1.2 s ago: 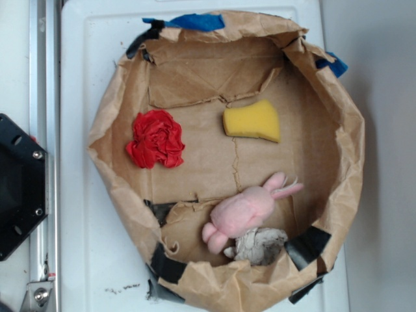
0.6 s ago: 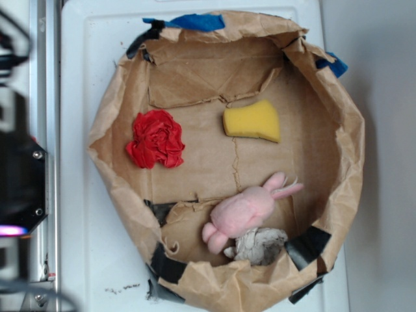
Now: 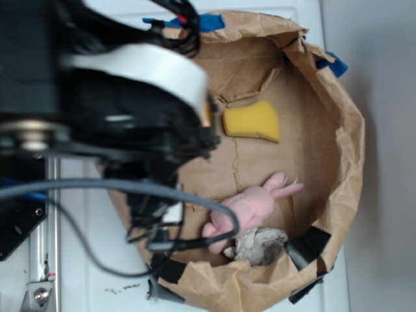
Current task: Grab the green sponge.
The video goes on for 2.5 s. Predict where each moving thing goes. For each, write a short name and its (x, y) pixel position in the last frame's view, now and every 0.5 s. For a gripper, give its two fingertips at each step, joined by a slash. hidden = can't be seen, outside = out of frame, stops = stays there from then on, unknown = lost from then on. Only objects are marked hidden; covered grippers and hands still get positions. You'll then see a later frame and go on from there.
yellow sponge: (252, 122) (252, 122) (252, 122) (252, 122) (257, 123) (262, 123)
robot's right gripper: (167, 105)/(172, 187) (214, 102)/(228, 170) (243, 90)/(259, 148) (248, 87)/(261, 142) (250, 97)/(258, 142) (258, 106)/(264, 139)

